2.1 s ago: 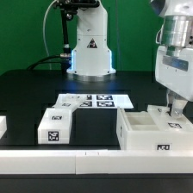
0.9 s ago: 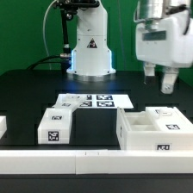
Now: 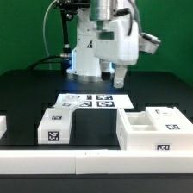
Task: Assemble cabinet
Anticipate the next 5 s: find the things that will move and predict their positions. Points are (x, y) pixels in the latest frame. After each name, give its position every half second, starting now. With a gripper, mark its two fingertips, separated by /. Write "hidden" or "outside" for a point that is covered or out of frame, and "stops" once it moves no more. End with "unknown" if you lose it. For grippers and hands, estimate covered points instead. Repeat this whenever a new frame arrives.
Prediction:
gripper: (108, 80)/(120, 86) (102, 81)/(111, 87) (89, 85)/(89, 91) (79, 86)/(76, 91) (77, 86)/(73, 92) (70, 87)/(59, 92) (69, 88)/(59, 92) (64, 89)/(58, 95) (62, 87)/(68, 94) (58, 84)/(75, 91) (68, 77)/(92, 77)

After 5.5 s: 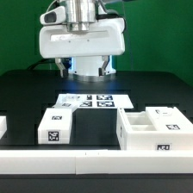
gripper: (67, 77)/(99, 76) (68, 70)/(101, 64) (60, 71)/(93, 64) (64, 70)/(98, 66) (57, 65)/(91, 57) (56, 75)/(84, 66) (55, 75)/(73, 64) (49, 94)/(64, 82) (50, 95)/(66, 84) (56, 97)/(70, 87) (58, 101)/(74, 91)

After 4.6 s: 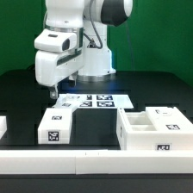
white cabinet door with handle: (69, 103) (69, 103) (69, 103) (73, 103) (84, 98) (100, 90) (119, 89) (126, 91) (133, 94) (131, 95) (130, 96)
gripper: (55, 97)/(69, 87) (59, 102)/(75, 92) (62, 102)/(73, 95) (66, 99)/(68, 98) (100, 85)/(101, 84) (102, 82)/(102, 81) (124, 82)/(123, 82) (127, 84)/(127, 83) (135, 86)/(135, 86) (132, 88)/(132, 87) (131, 88)/(131, 87)

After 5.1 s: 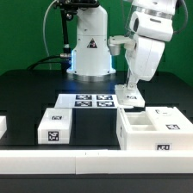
white cabinet door with handle: (130, 96) (130, 98) (132, 99) (131, 100) (131, 100) (131, 100) (132, 100) (131, 100) (130, 99) stops
gripper: (131, 88)/(131, 87) (130, 90)/(130, 89) (134, 92)/(133, 91) (130, 92)/(130, 91) (132, 92)/(132, 91) (134, 92)/(134, 91) (133, 92)/(133, 91) (132, 92)/(132, 91) (133, 91)/(132, 90) (130, 91)/(130, 90) (131, 91)/(130, 90)

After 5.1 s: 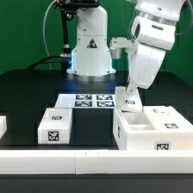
white cabinet door with handle: (166, 118) (165, 118) (165, 118) (164, 117) (163, 117) (163, 117) (162, 117) (160, 116) (154, 116) (150, 116) (149, 116)
white cabinet door with handle: (129, 100) (127, 99) (127, 98) (127, 98) (125, 99) (125, 100) (123, 101) (121, 102) (117, 102) (114, 102) (113, 102)
white cabinet body: (154, 129) (154, 129) (153, 129) (152, 129) (152, 129) (152, 129) (151, 128) (149, 128) (143, 128) (139, 128) (137, 128)
gripper: (130, 91)/(130, 90) (129, 91)/(129, 90) (129, 90)/(129, 89) (127, 90)/(127, 89) (126, 91)/(126, 89) (126, 92)/(126, 90) (119, 94)/(118, 92) (121, 94)/(120, 93) (116, 94)/(115, 93) (113, 94)/(113, 93) (113, 94)/(112, 92)

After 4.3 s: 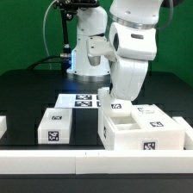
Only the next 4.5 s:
white cabinet door with handle: (150, 116) (149, 116) (148, 116) (147, 116) (148, 117) (149, 117) (153, 118) (163, 119) (165, 119) (165, 119)
white cabinet door with handle: (114, 102) (113, 102) (113, 102) (112, 101) (114, 103) (116, 106) (121, 109) (134, 117) (137, 119) (137, 120)
white cabinet body: (139, 128) (138, 128) (137, 128) (135, 128) (137, 128) (138, 129) (141, 129) (151, 130) (153, 130) (152, 130)
gripper: (113, 94)/(112, 92) (113, 94)/(113, 93) (112, 94)/(112, 92) (111, 93)/(111, 92) (112, 96)/(112, 95) (113, 98)/(112, 97) (120, 100)/(119, 99) (135, 109)/(135, 108) (138, 113)/(138, 112) (137, 114)/(136, 111)

